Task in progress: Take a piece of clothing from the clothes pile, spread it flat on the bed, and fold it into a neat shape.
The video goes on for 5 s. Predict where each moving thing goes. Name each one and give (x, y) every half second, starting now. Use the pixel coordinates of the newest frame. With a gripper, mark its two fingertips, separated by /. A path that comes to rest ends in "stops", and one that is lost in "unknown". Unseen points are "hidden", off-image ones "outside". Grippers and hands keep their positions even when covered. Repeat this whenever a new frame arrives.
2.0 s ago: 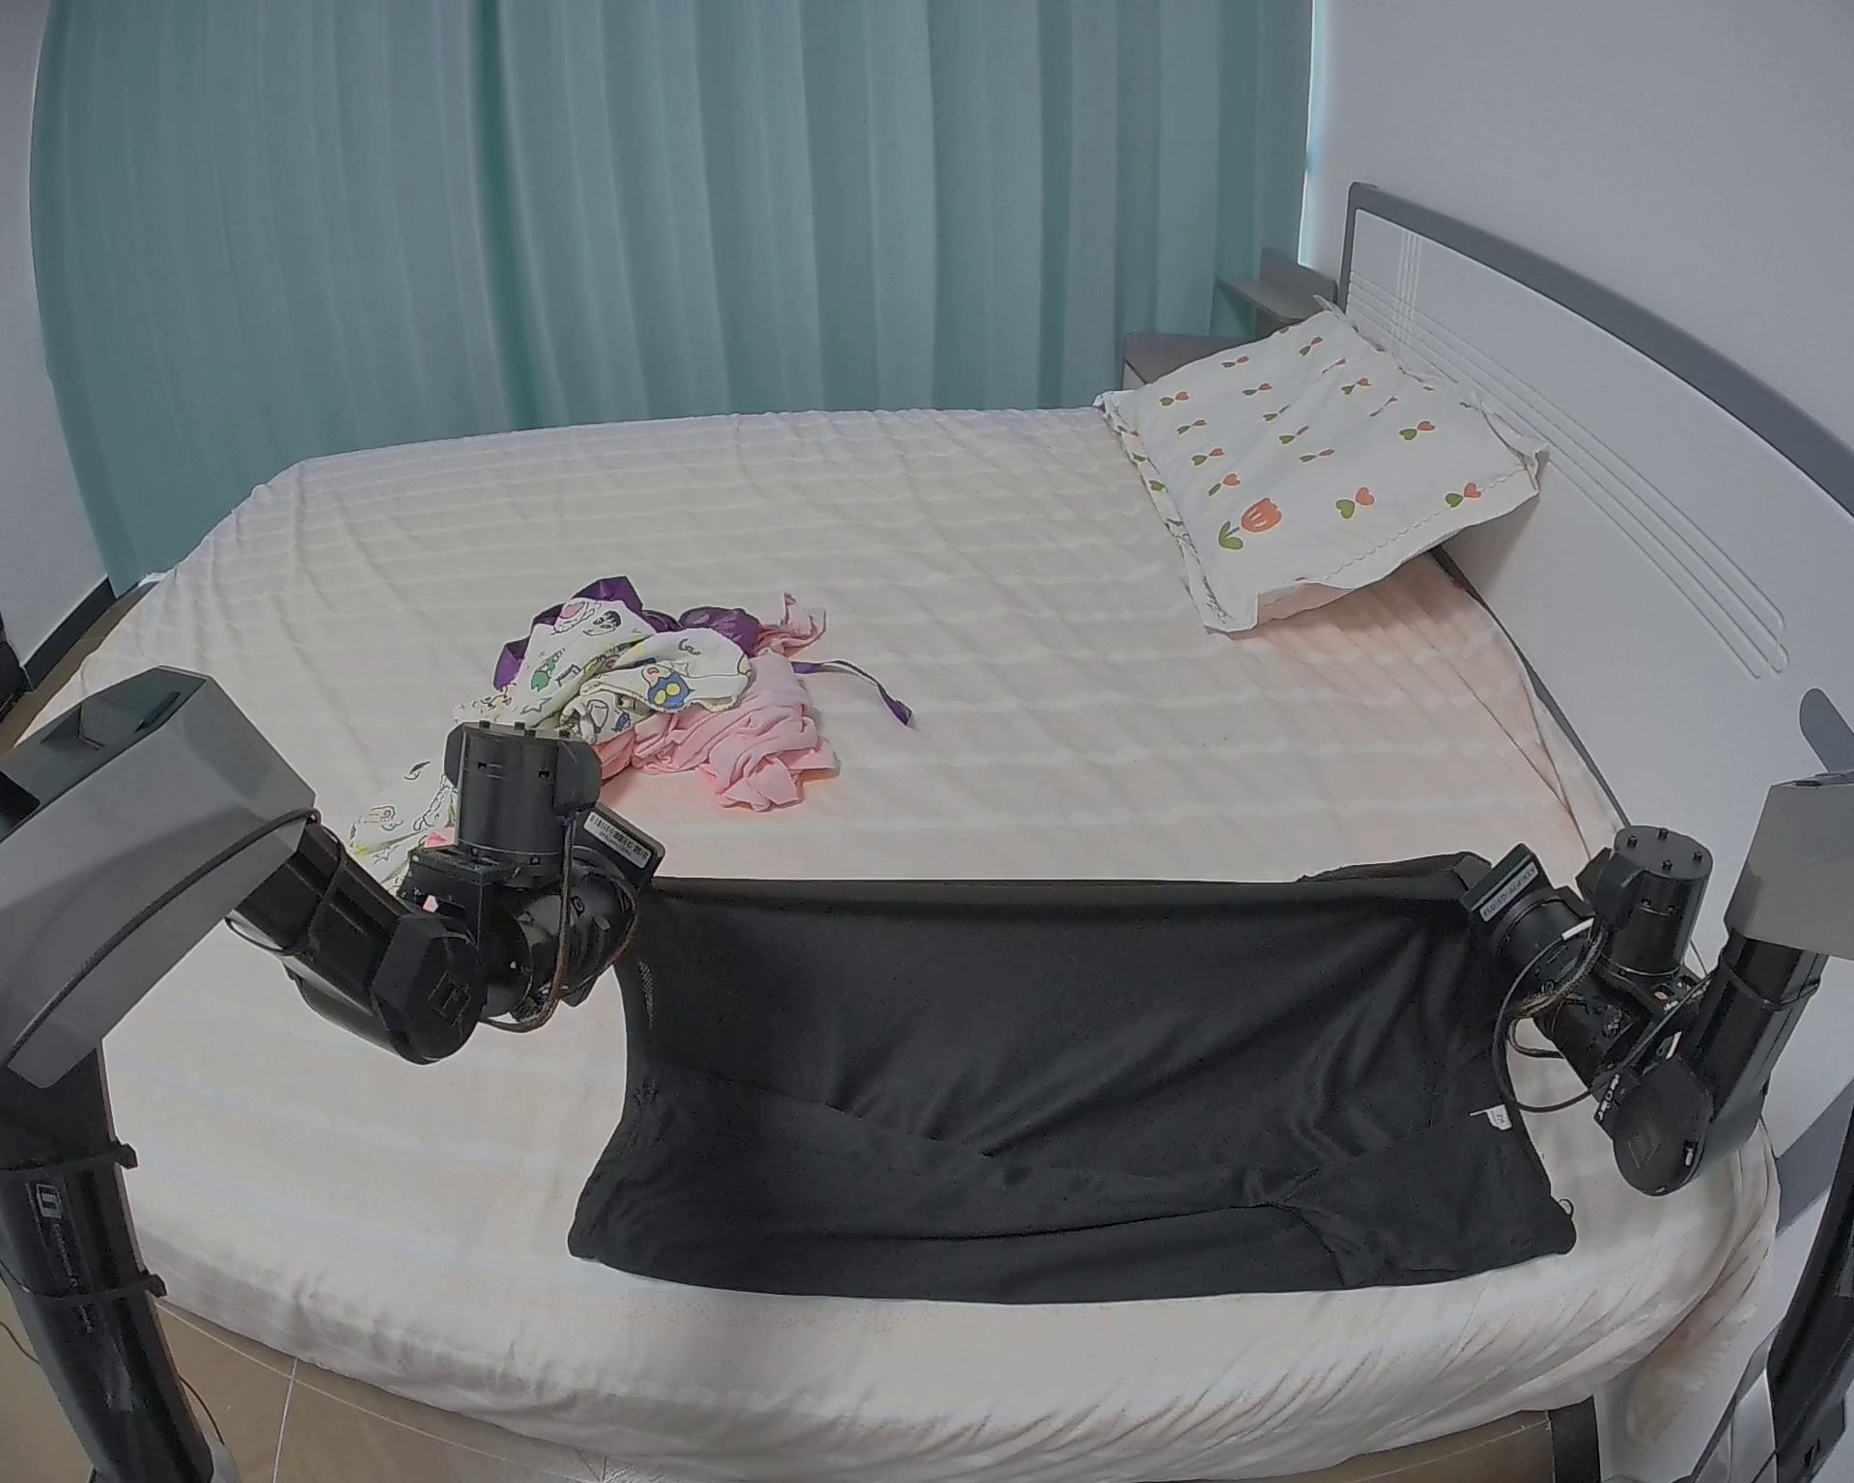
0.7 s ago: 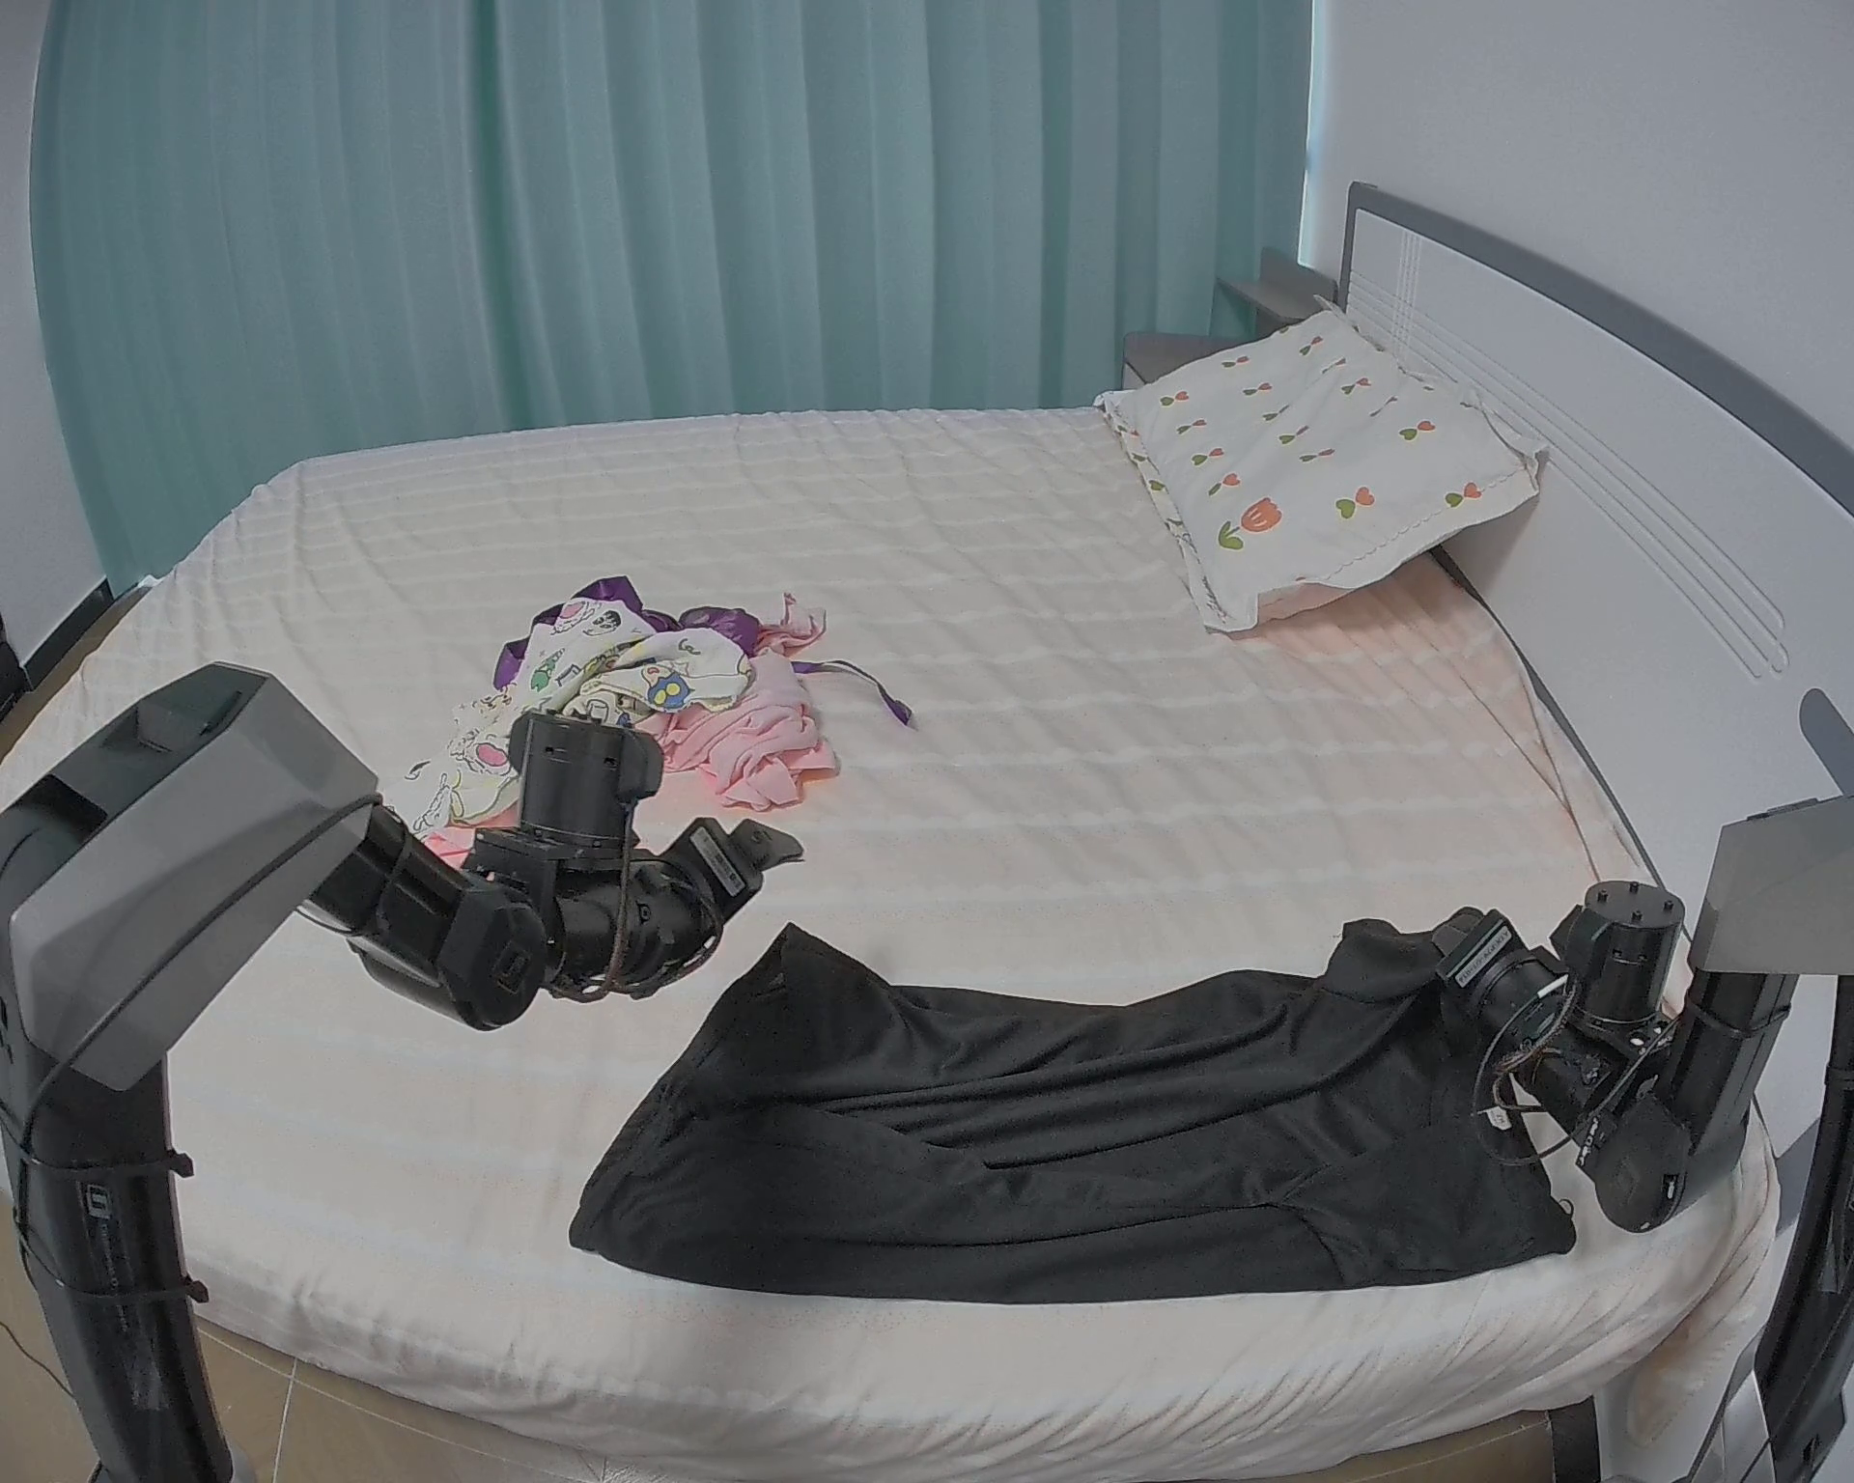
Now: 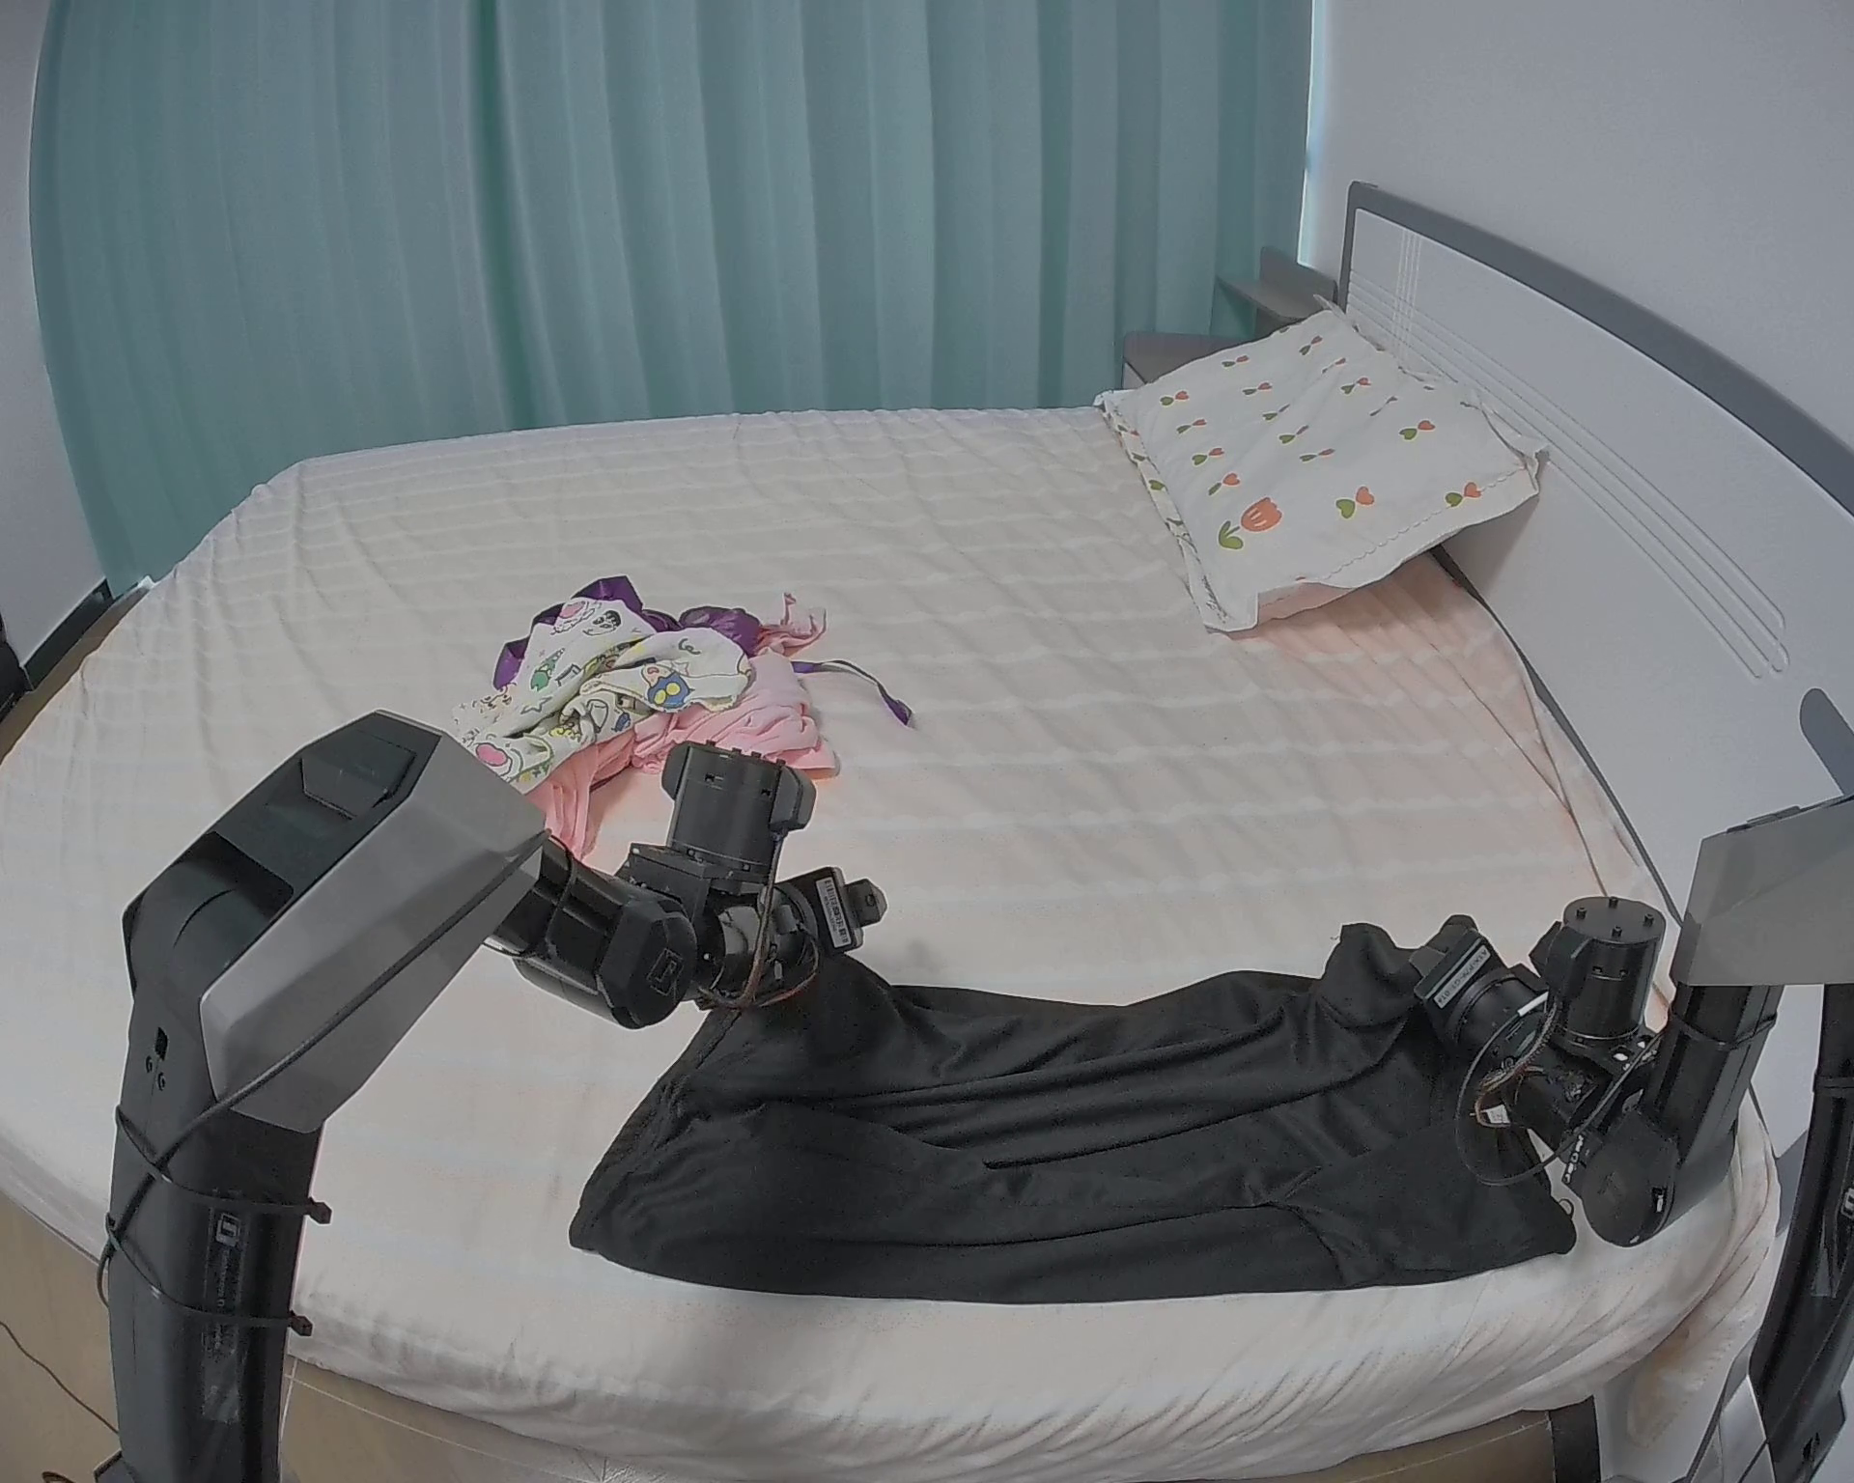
black shirt: (1078, 1130) (1078, 1130) (1068, 1106) (1071, 1084) (1060, 1072) (1062, 1083) (1069, 1124) (1078, 1150) stops
robot's left gripper: (749, 940)/(871, 902) (790, 950)/(797, 949) (722, 877)/(728, 873) (675, 844)/(682, 839) (609, 837)/(614, 831) (600, 878)/(605, 873) (597, 967)/(604, 962) (616, 1094)/(623, 1090) (577, 1152)/(688, 1087) (570, 1122)/(658, 1018) (603, 1115)/(671, 995)
robot's right gripper: (1421, 953)/(1424, 958) (1421, 951)/(1425, 956) (1427, 935)/(1430, 940) (1443, 866)/(1446, 870) (1426, 859)/(1430, 863) (1428, 851)/(1431, 856) (1449, 964)/(1453, 968) (1451, 1093)/(1455, 1096) (1426, 1062)/(1507, 1120) (1459, 963)/(1530, 1031) (1391, 964)/(1468, 1012)

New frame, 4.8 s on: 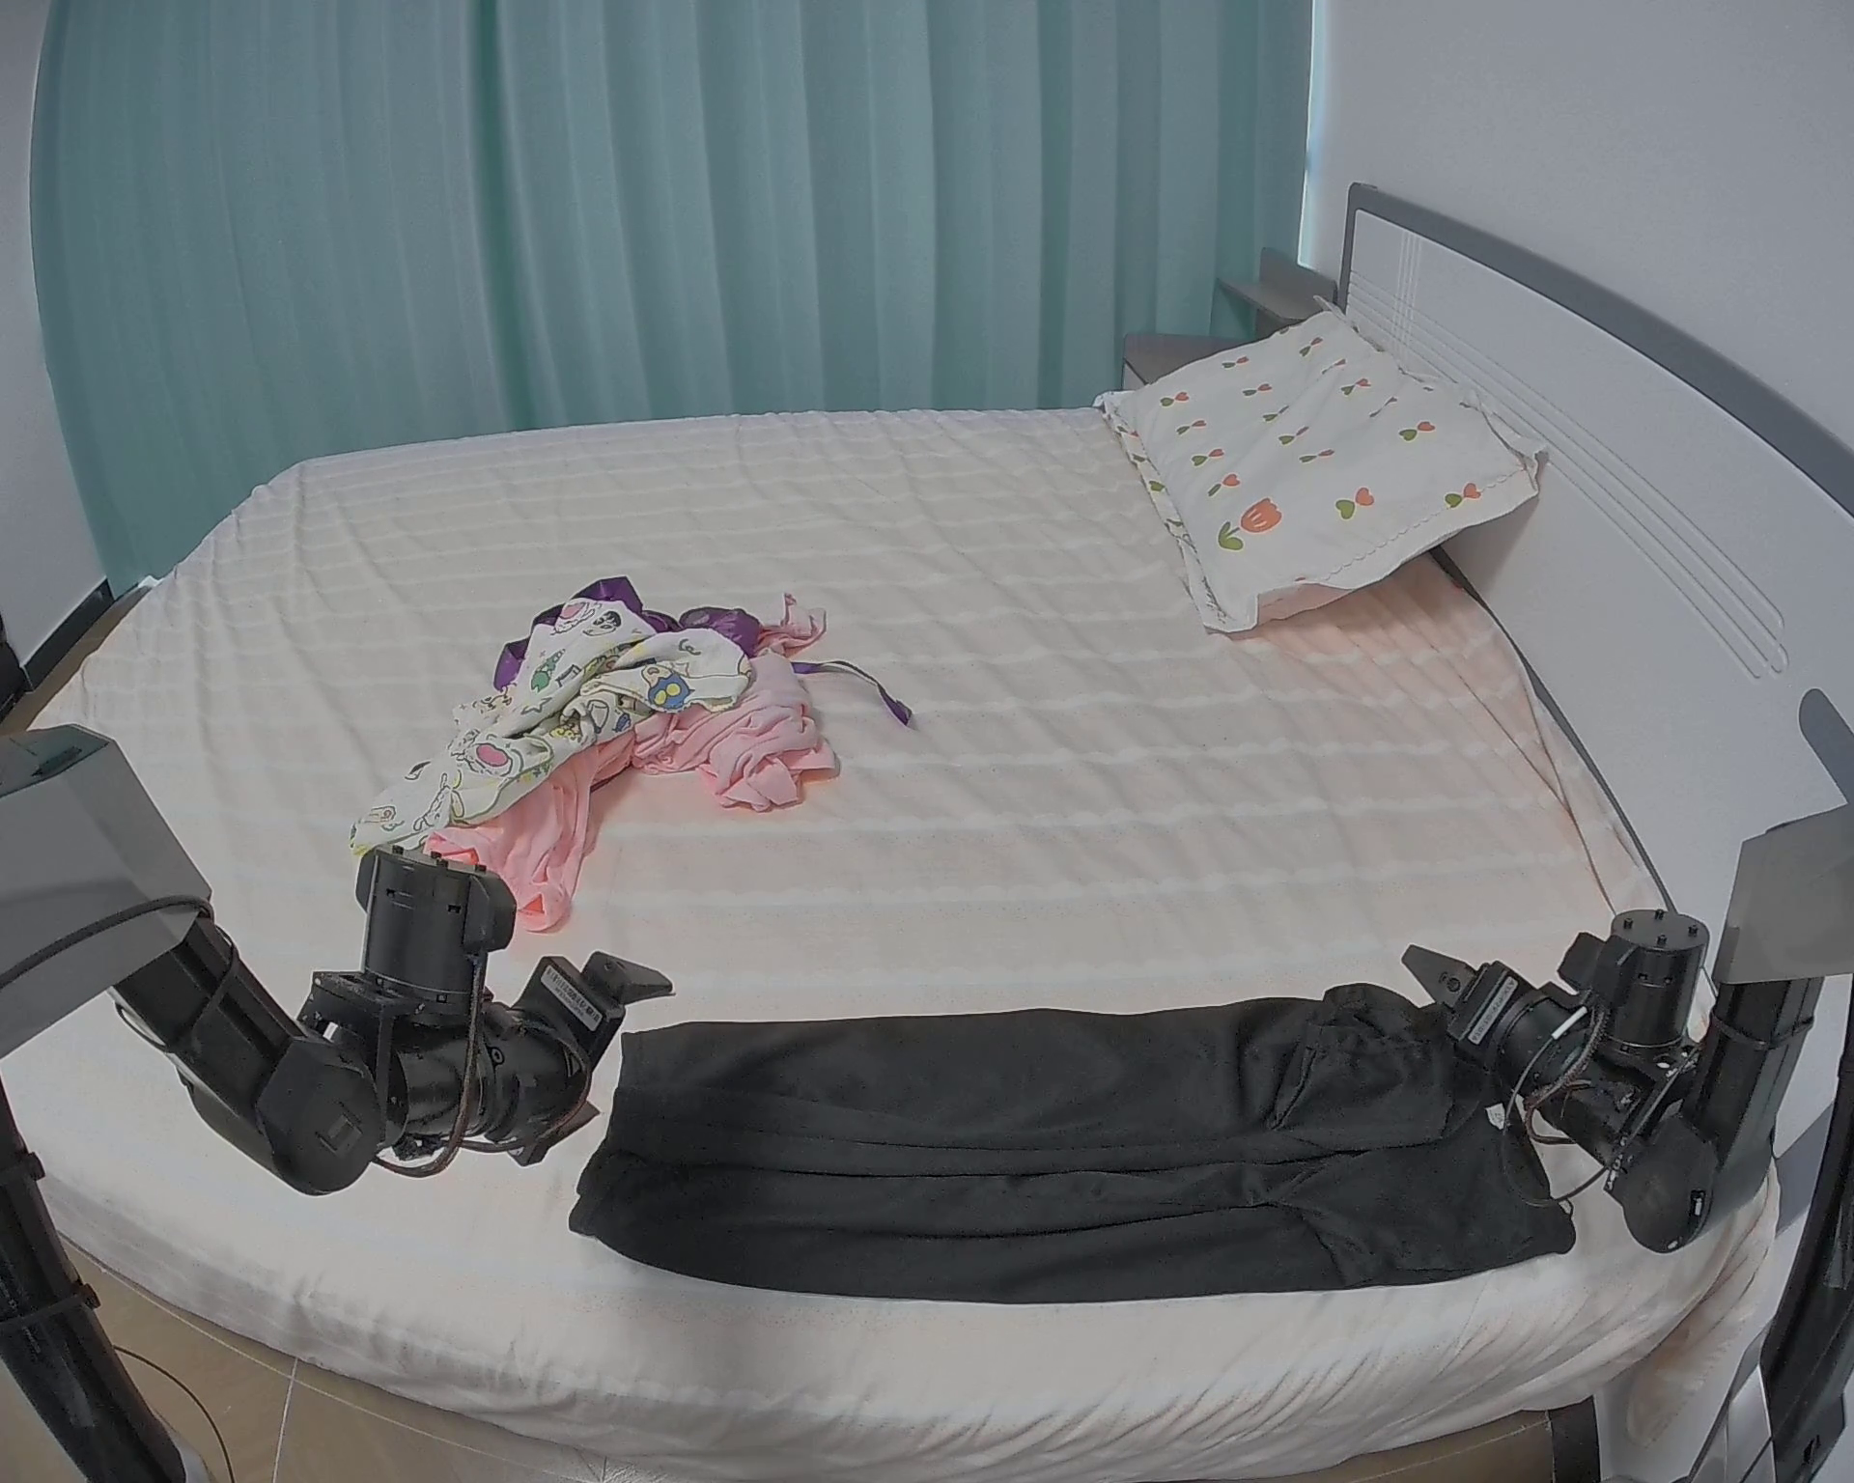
robot's left gripper: (594, 1109)/(666, 991) (609, 1139)/(677, 1021) (620, 1144)/(683, 1028) (620, 1157)/(683, 1042) stops
robot's right gripper: (1414, 952)/(1492, 1008) (1416, 1007)/(1422, 1011) (1434, 956)/(1438, 959) (1424, 955)/(1431, 960) (1405, 897)/(1486, 949) (1265, 949)/(1374, 957) (1238, 1006)/(1349, 990) (1295, 988)/(1302, 987) (1252, 965)/(1259, 964) (1201, 975)/(1288, 964) (1277, 905)/(1387, 919)

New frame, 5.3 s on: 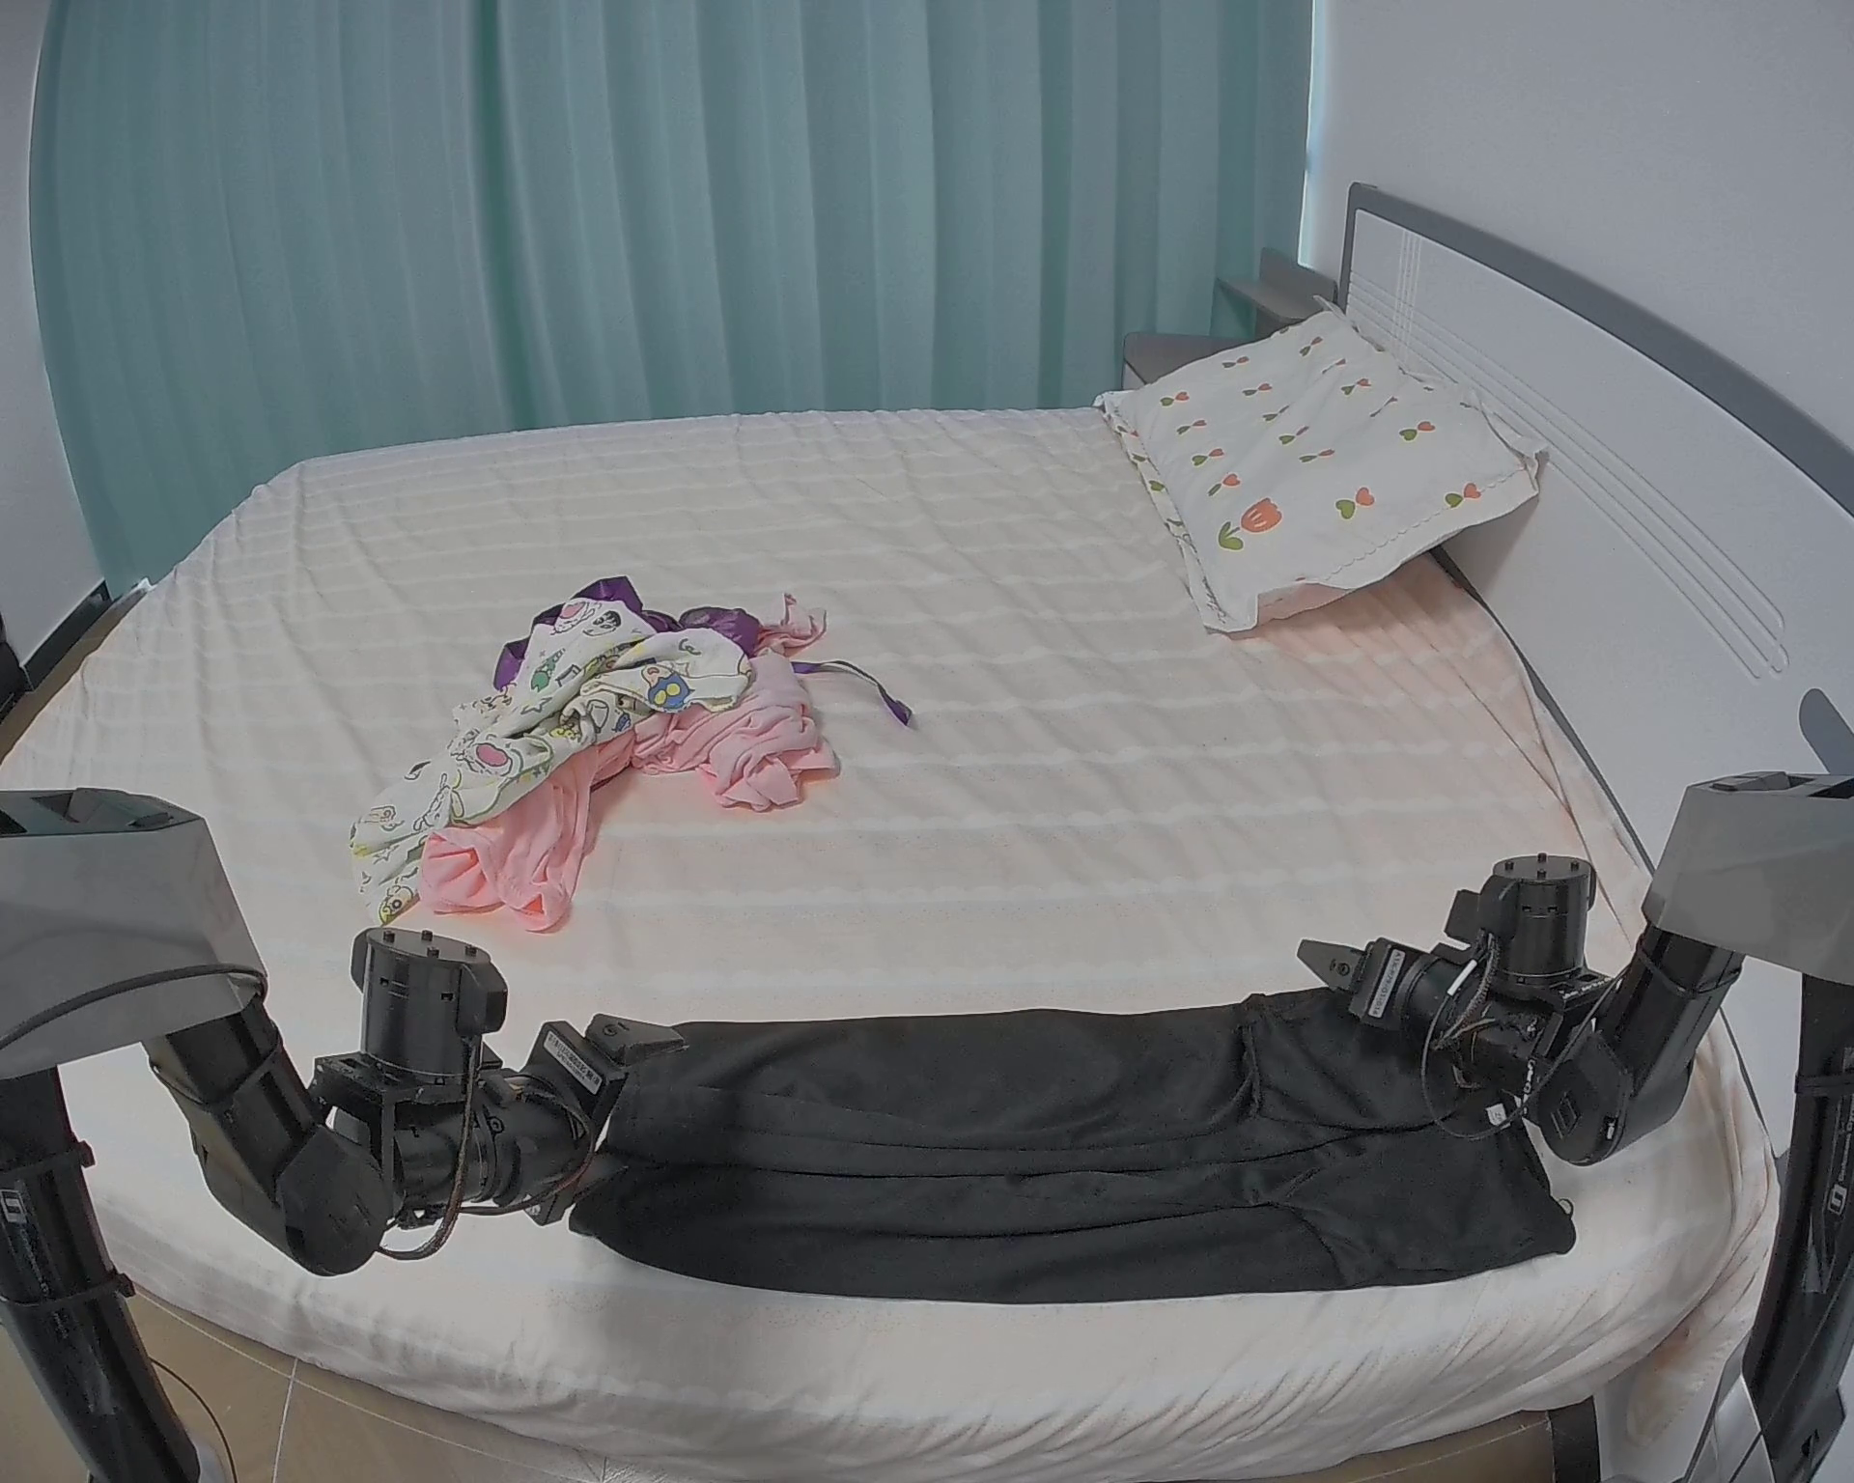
robot's left gripper: (620, 1161)/(679, 1043) (620, 1160)/(679, 1042) (621, 1162)/(680, 1043) (622, 1161)/(680, 1043) (621, 1160)/(680, 1041) (604, 1122)/(655, 996) (596, 1140)/(665, 1024) (625, 1169)/(708, 1060) (654, 1131)/(679, 1100) (662, 1100)/(666, 1094) (658, 1089)/(662, 1082)
robot's right gripper: (1308, 945)/(1403, 975) (1334, 966)/(1409, 994) (1374, 973)/(1379, 975) (1397, 959)/(1401, 961) (1379, 919)/(1459, 974) (1464, 967)/(1528, 1054) (1482, 1011)/(1540, 1105) (1473, 1027)/(1533, 1119) (1454, 1042)/(1518, 1131) (1404, 1048)/(1472, 1137) (1406, 1049)/(1439, 1092)

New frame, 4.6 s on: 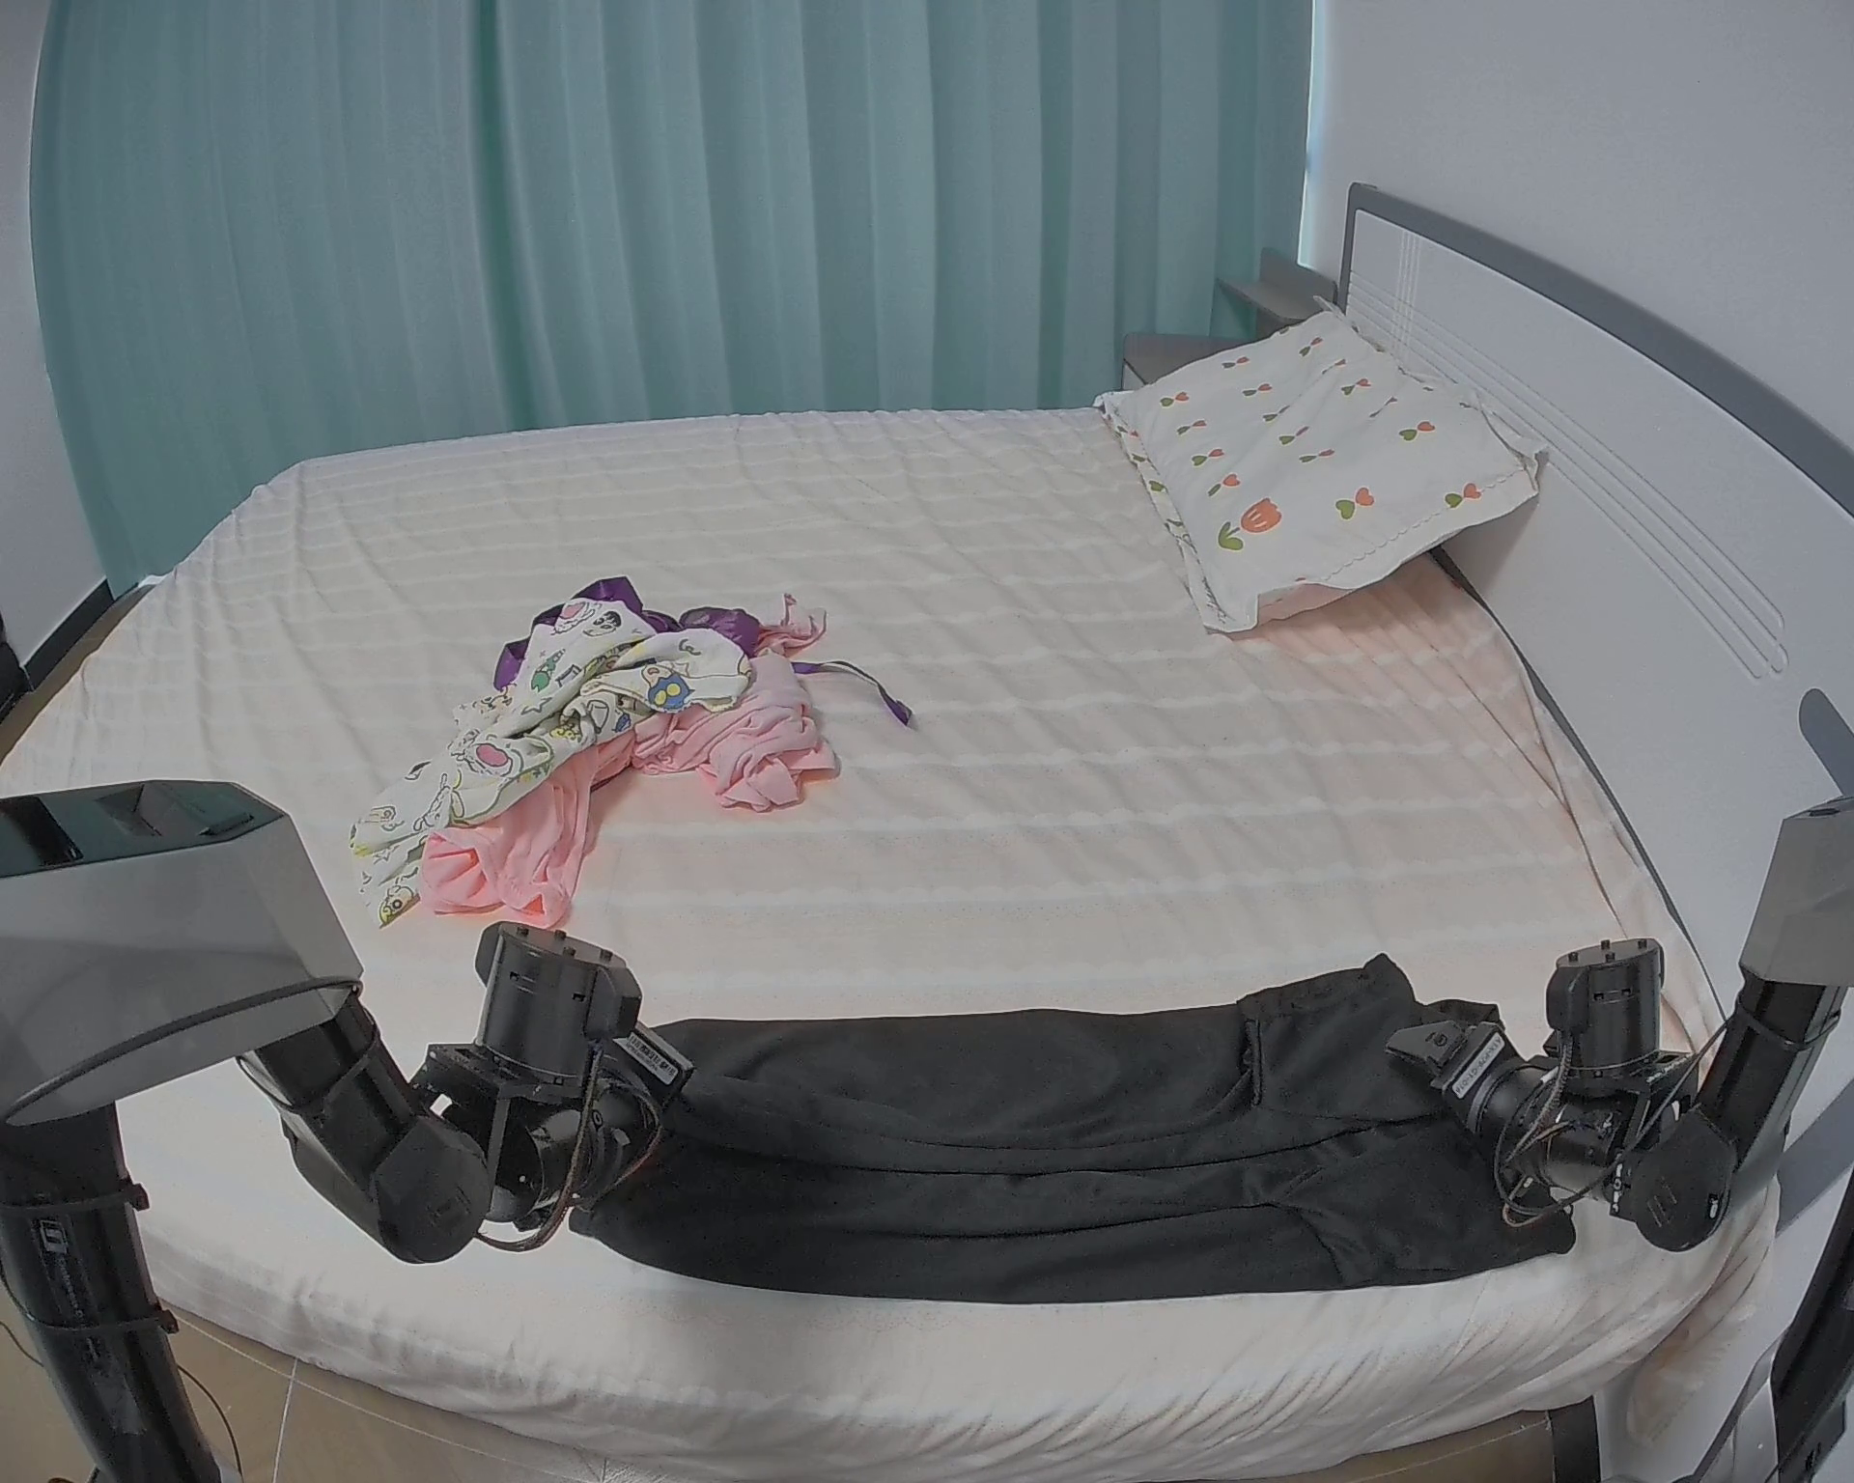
robot's left gripper: (660, 1092)/(665, 1086) (656, 1086)/(660, 1079) (632, 971)/(636, 965) (610, 941)/(613, 935) (636, 1066)/(640, 1060) (635, 1101)/(640, 1096) (629, 1129)/(641, 1119) (559, 1116)/(648, 1027) (556, 1093)/(662, 1040) (596, 1087)/(703, 1056) (621, 1095)/(729, 1066)
robot's right gripper: (1398, 1041)/(1466, 1130) (1420, 1064)/(1427, 1073) (1442, 953)/(1446, 959) (1455, 981)/(1458, 986) (1441, 1068)/(1445, 1073) (1441, 1086)/(1445, 1090) (1436, 1095)/(1454, 1113) (1433, 1030)/(1502, 1110) (1447, 1010)/(1511, 1093) stops

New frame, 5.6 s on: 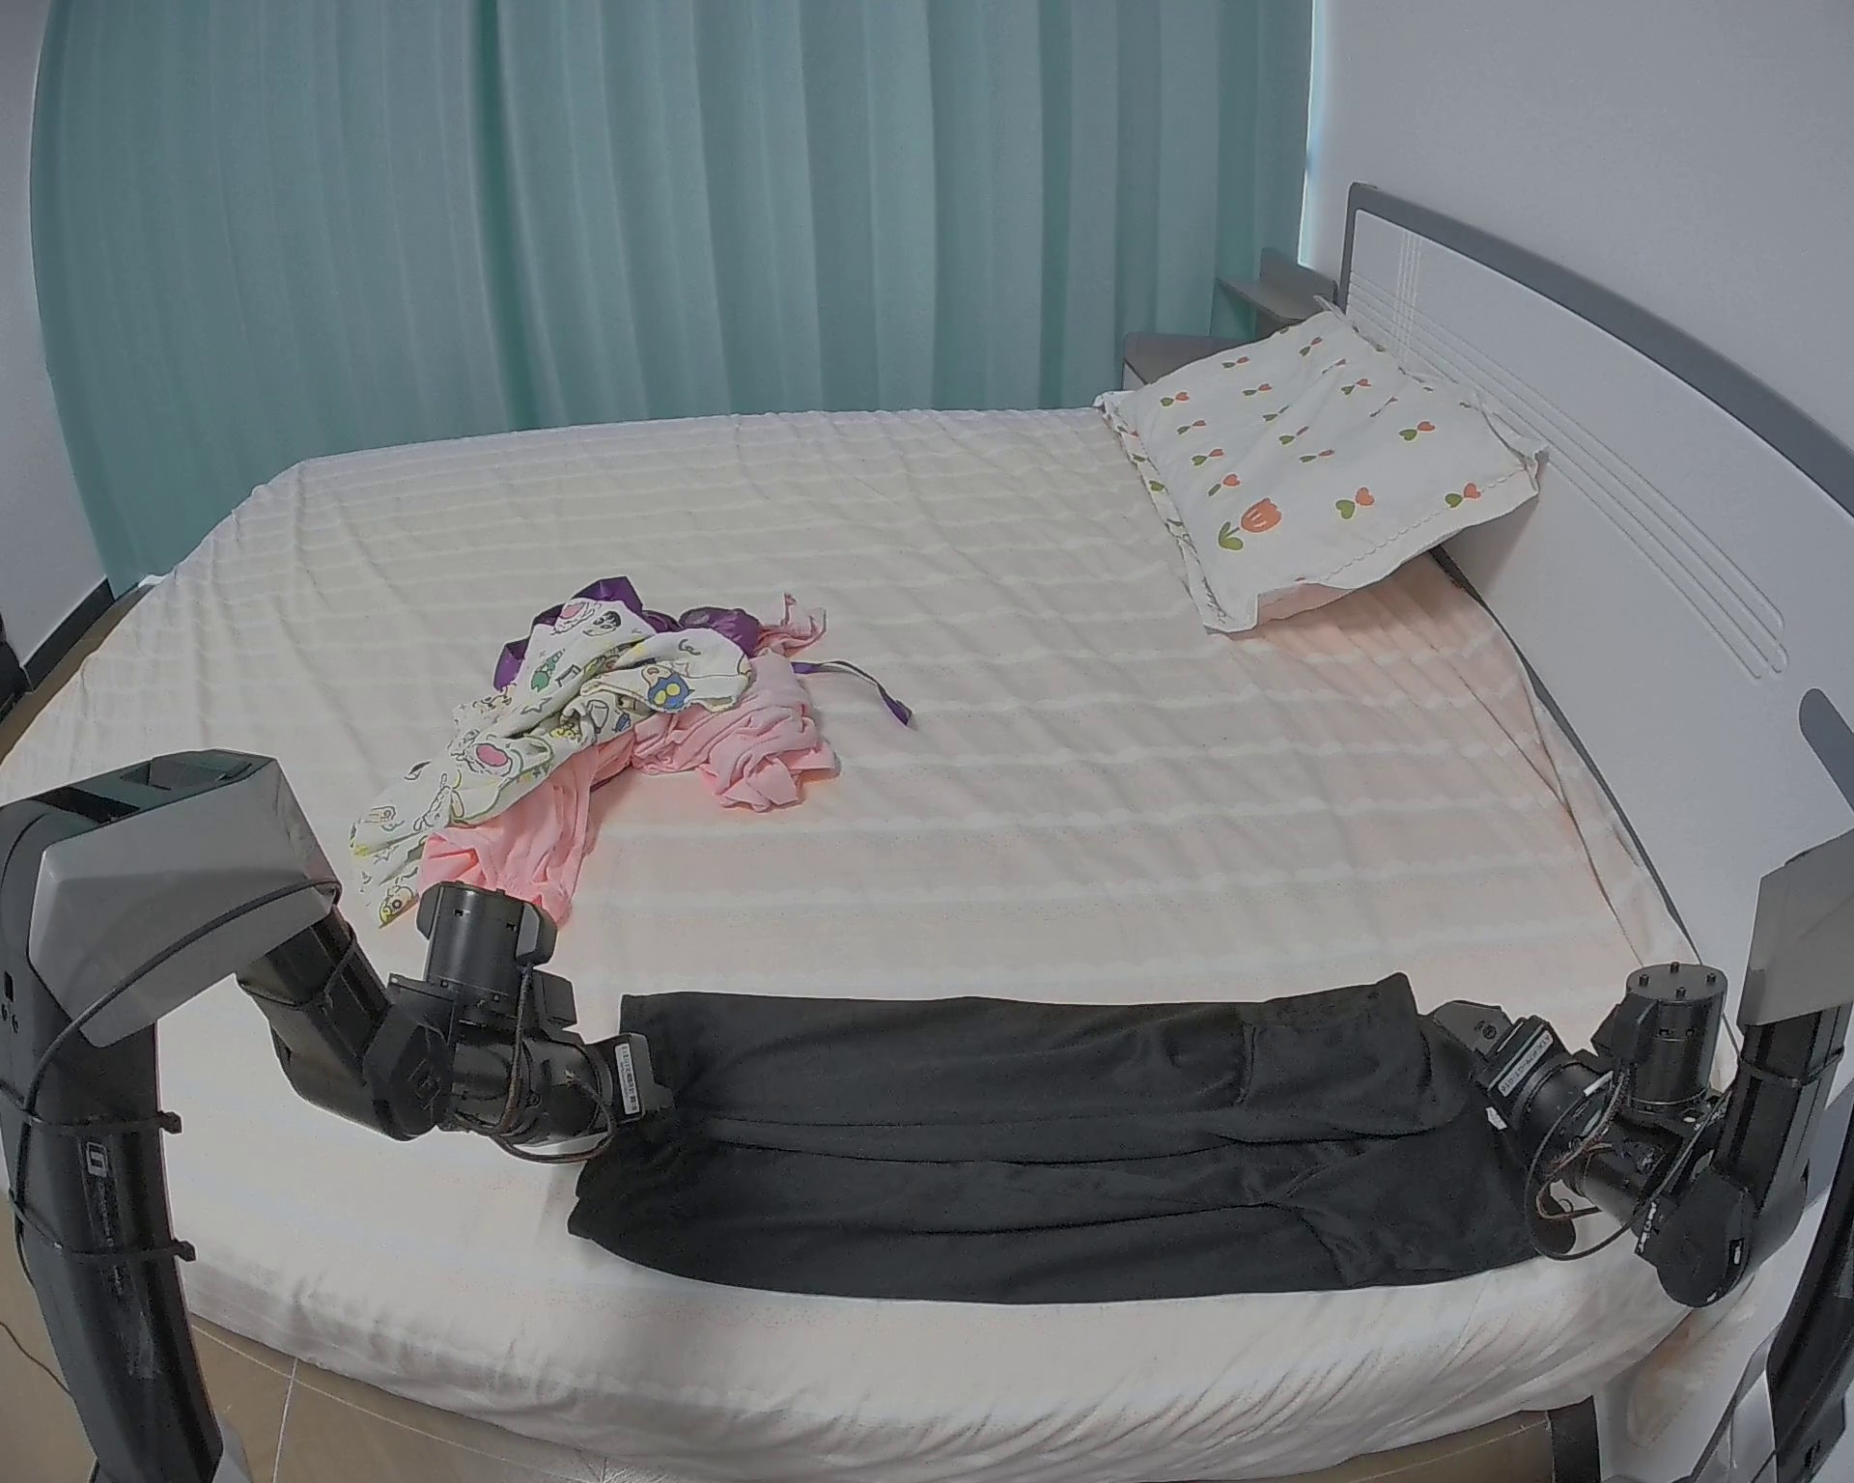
black shirt: (1069, 1141) (1037, 1144) (910, 1142) (723, 1137) (702, 1126) (795, 1131) (836, 1142) (860, 1153) (884, 1164) (884, 1145) (884, 1126)
robot's left gripper: (662, 1103)/(671, 1101) (595, 1070)/(604, 1066) (470, 1029)/(477, 1024) (241, 992)/(246, 985) (329, 942)/(335, 933) (636, 911)/(647, 903) (934, 964)/(947, 956) (1012, 1031)/(1025, 1024) (964, 1088)/(1110, 1003) (818, 1106)/(958, 1004) (658, 1188)/(763, 1071)

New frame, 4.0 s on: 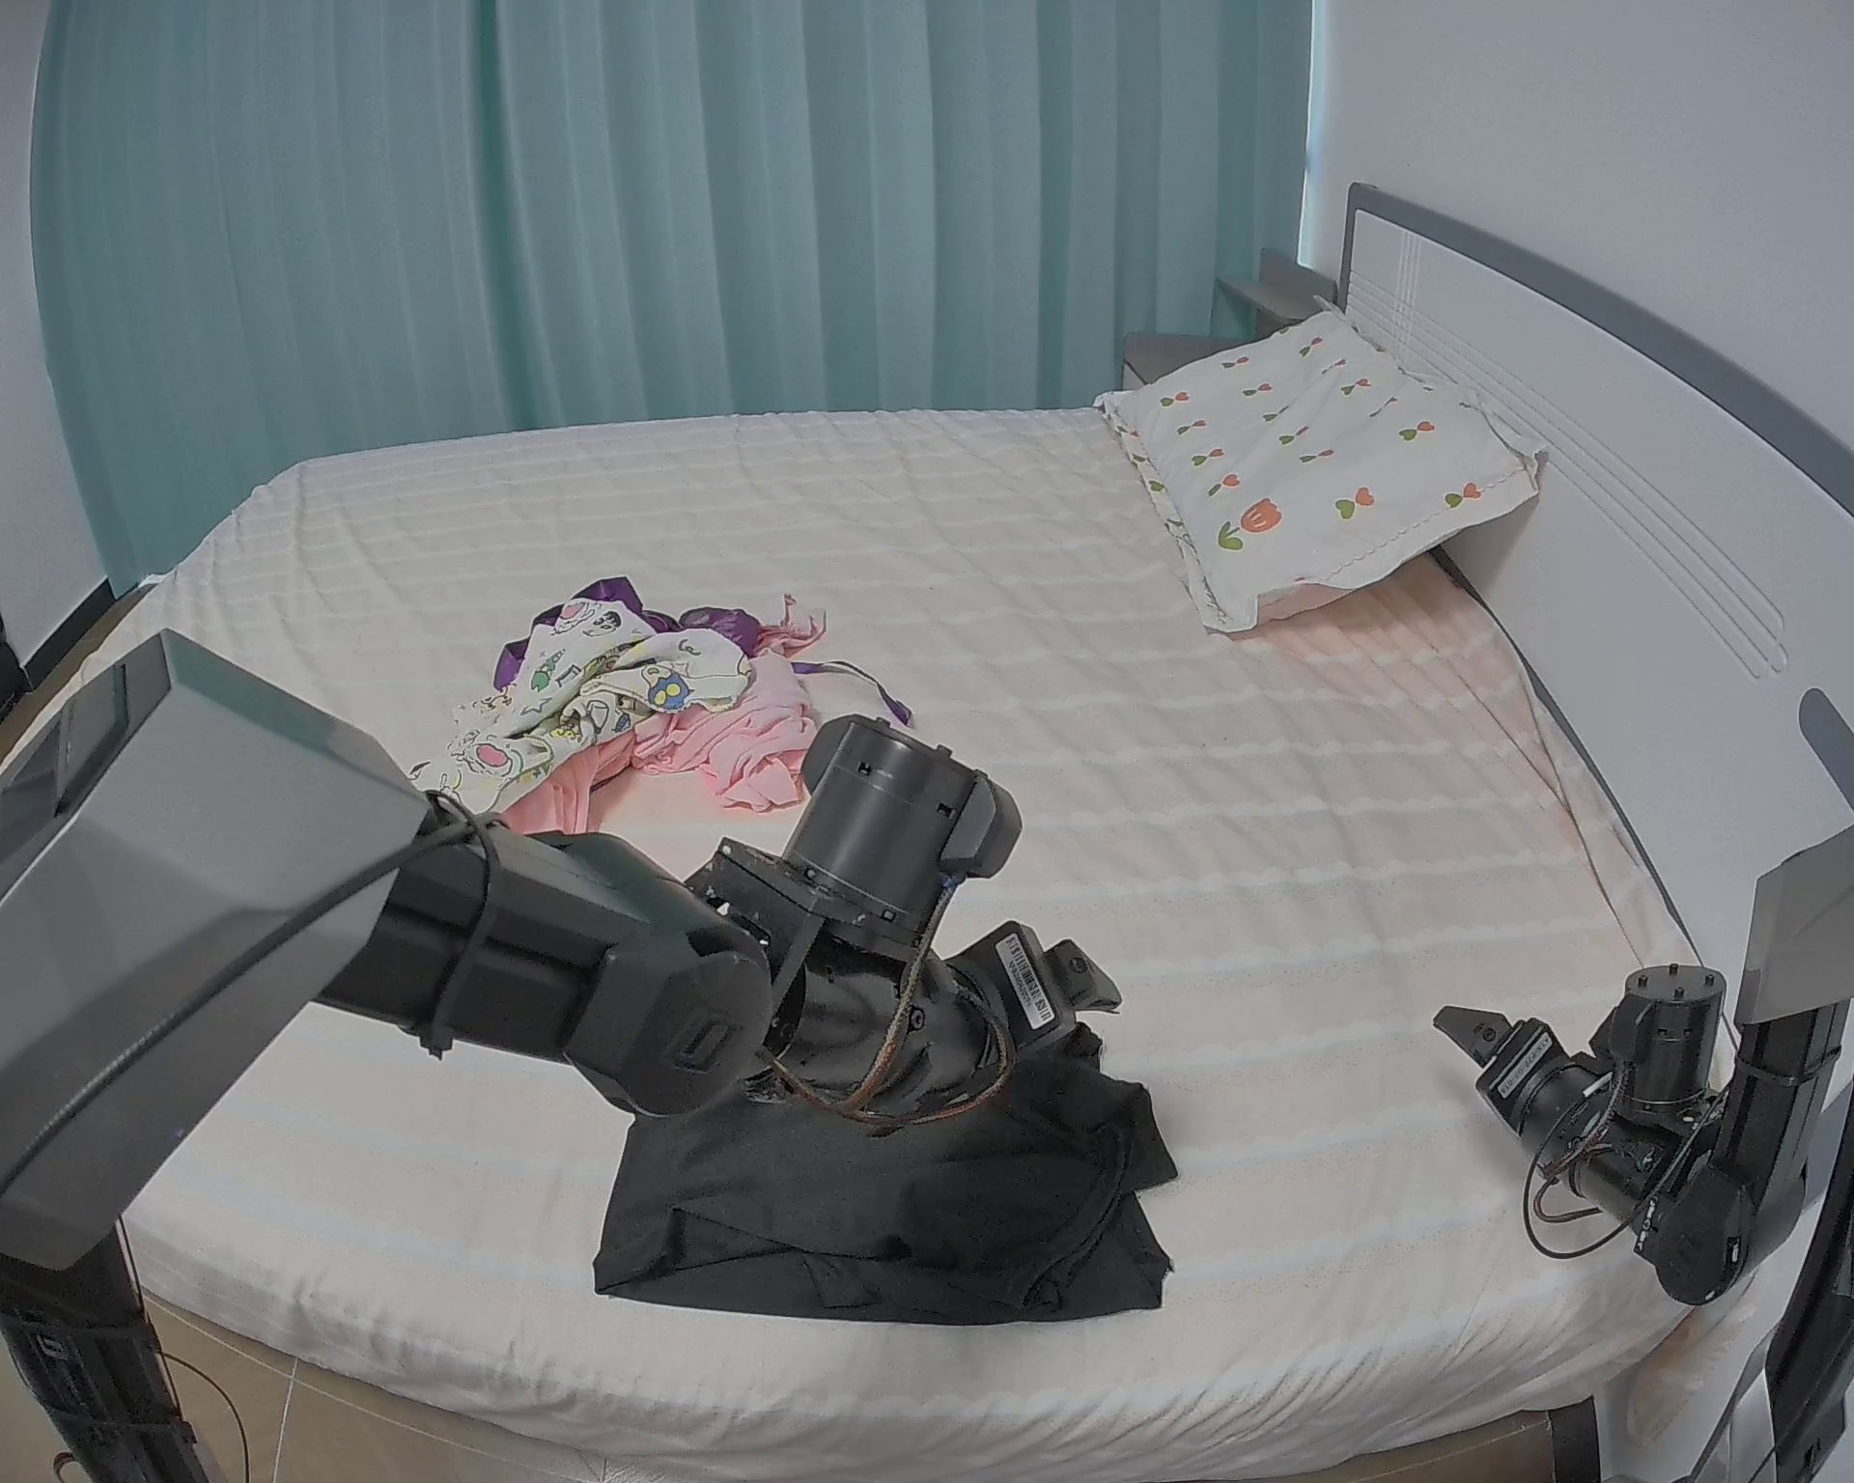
black shirt: (884, 1164) (884, 1145) (884, 1126) (884, 1106) (965, 1106) (1016, 1113) (1056, 1121) (1072, 1124) stops
robot's left gripper: (964, 1088)/(1110, 1003) (818, 1106)/(958, 1004) (658, 1188)/(763, 1071) (615, 1221)/(691, 1083) (616, 1212)/(681, 1077) (629, 1210)/(691, 1078) (634, 1216)/(698, 1086) (634, 1218)/(698, 1088) (634, 1221)/(698, 1091) (634, 1218)/(697, 1088) (639, 1199)/(700, 1067)
robot's right gripper: (1445, 1015)/(1506, 1099) (1442, 1018)/(1504, 1101) (1429, 1026)/(1492, 1109) (1402, 1049)/(1469, 1129) (1342, 1092)/(1413, 1168) (1219, 1162)/(1300, 1221) (1183, 1176)/(1269, 1231) (1220, 1221)/(1231, 1226) (1280, 1223)/(1285, 1225) (1208, 1170)/(1295, 1222) (1198, 1168)/(1265, 1208)

